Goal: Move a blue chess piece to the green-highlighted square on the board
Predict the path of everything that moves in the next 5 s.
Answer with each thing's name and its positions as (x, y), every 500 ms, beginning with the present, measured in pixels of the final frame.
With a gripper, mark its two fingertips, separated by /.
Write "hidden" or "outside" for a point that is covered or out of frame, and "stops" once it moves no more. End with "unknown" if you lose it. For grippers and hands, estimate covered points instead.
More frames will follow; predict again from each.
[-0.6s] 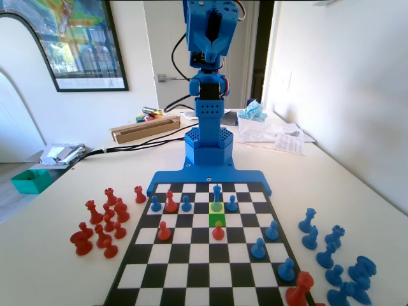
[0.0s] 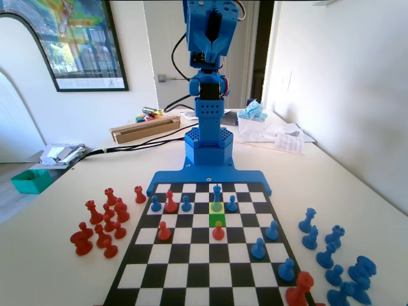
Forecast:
gripper: (205, 76)/(205, 76) (205, 76)/(205, 76) (206, 75)/(206, 75) (216, 70)/(216, 70) (212, 142)/(212, 142) (217, 162)/(218, 161) (218, 185)/(224, 179) (218, 198)/(224, 192) (218, 206)/(225, 199) (217, 210)/(222, 204) (214, 214)/(219, 209)

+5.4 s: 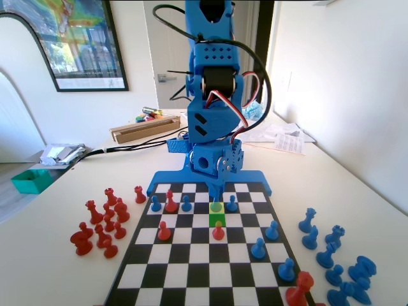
blue chess king: (217, 200) (217, 200) (217, 203) (217, 211) stops
gripper: (214, 213)/(216, 211) (214, 211)/(216, 210) (213, 217)/(215, 215) (214, 227)/(216, 225) (214, 230)/(218, 227) (213, 227)/(216, 224) (214, 227)/(225, 219) (220, 207)/(233, 201) (215, 92)/(225, 92) (206, 69)/(211, 70) (205, 85)/(206, 86)

